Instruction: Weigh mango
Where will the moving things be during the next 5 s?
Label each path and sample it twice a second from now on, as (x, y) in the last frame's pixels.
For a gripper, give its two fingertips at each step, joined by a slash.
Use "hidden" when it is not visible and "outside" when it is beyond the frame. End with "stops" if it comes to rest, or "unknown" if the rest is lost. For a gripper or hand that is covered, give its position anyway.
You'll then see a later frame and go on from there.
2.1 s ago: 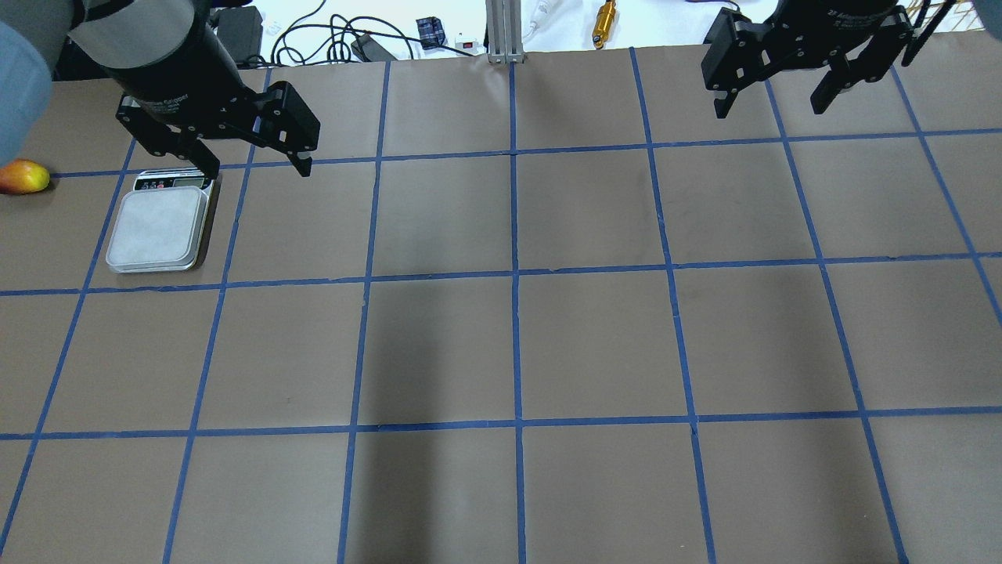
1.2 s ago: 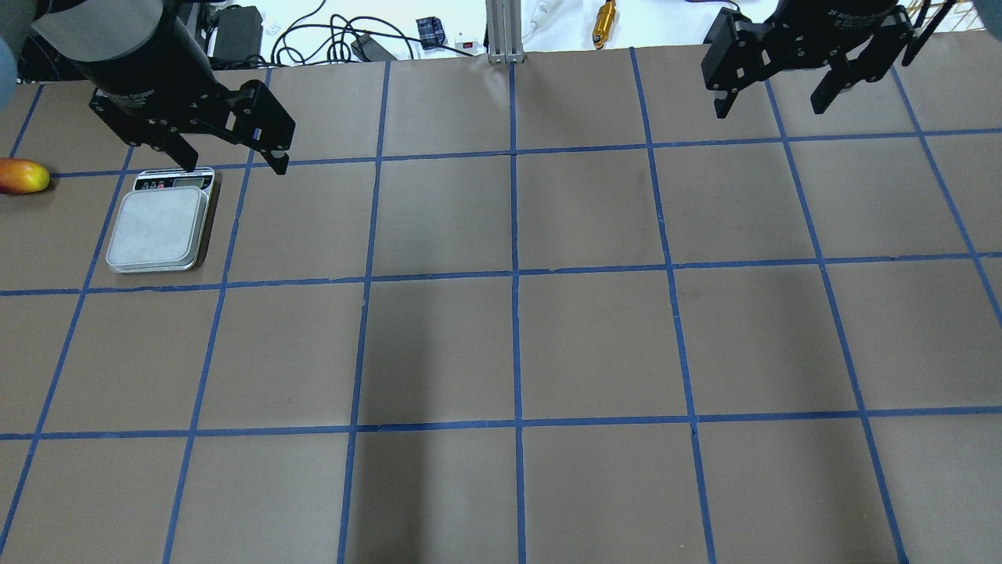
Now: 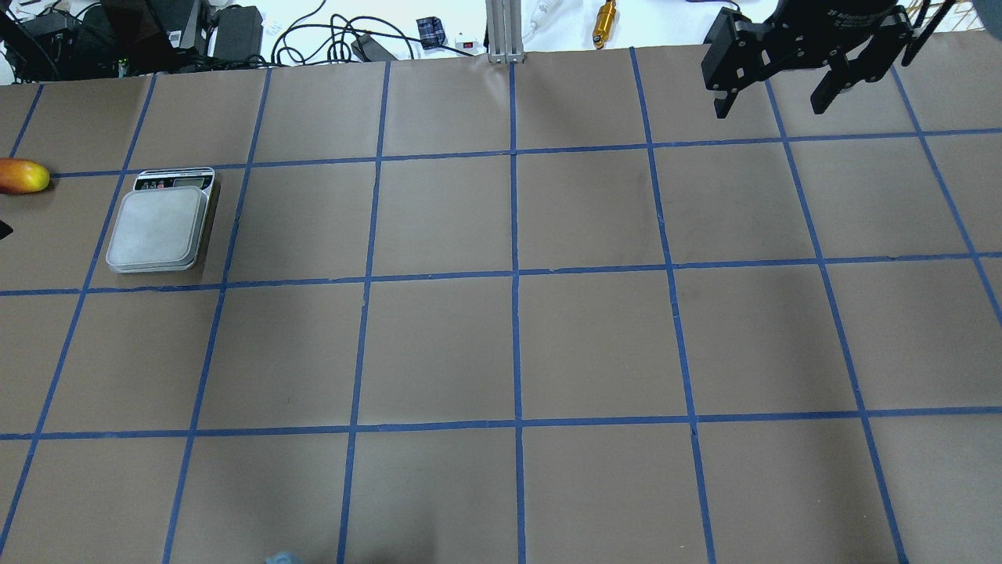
robot's left gripper: outside/(11, 233) outside outside outside outside (2, 148)/outside (7, 154)/(4, 198) (22, 162)/(19, 204) (31, 167)/(28, 208) (31, 173)/(30, 201) (14, 161)/(11, 190)

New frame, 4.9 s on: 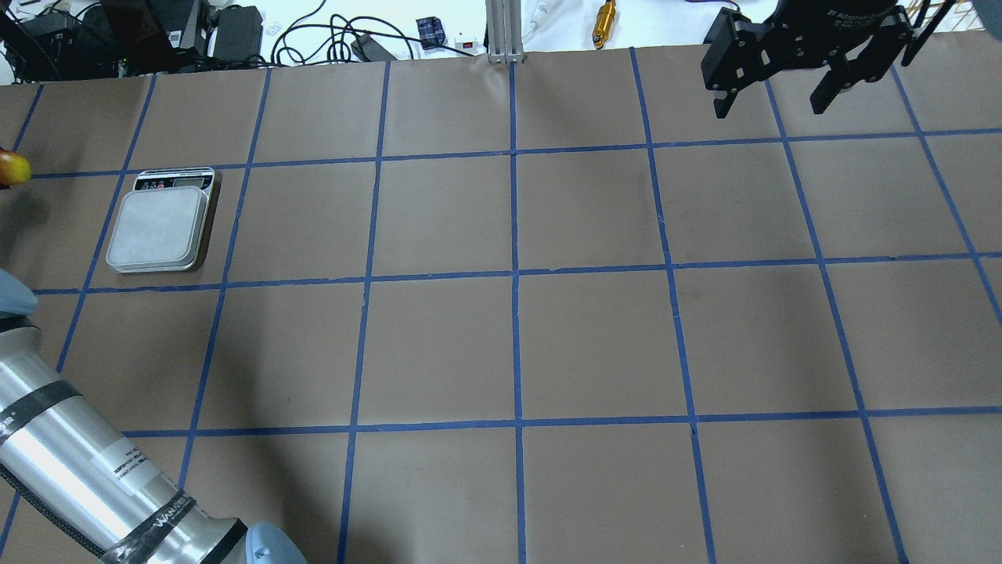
red-yellow mango: (5, 169) (22, 173) (52, 178) (103, 193) (125, 200) (135, 207) stops
robot's left gripper: (19, 165)/(17, 193) (25, 162)/(20, 192) (70, 176)/(66, 206) (123, 191)/(120, 222) (145, 199)/(142, 230) (152, 203)/(149, 233) (158, 208)/(155, 238) (158, 205)/(154, 243) (144, 192)/(140, 239) (113, 182)/(108, 231) (63, 178)/(63, 232)

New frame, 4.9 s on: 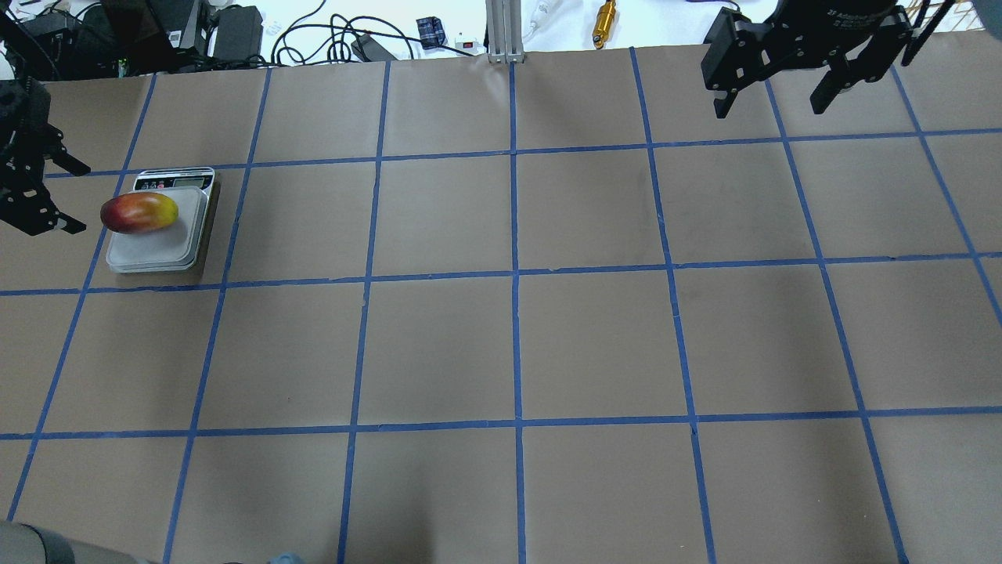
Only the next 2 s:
robot's left gripper: (80, 176)/(77, 229) (35, 200)/(41, 254) (51, 209)/(85, 251) (157, 204)/(218, 230) (229, 220)/(305, 234)

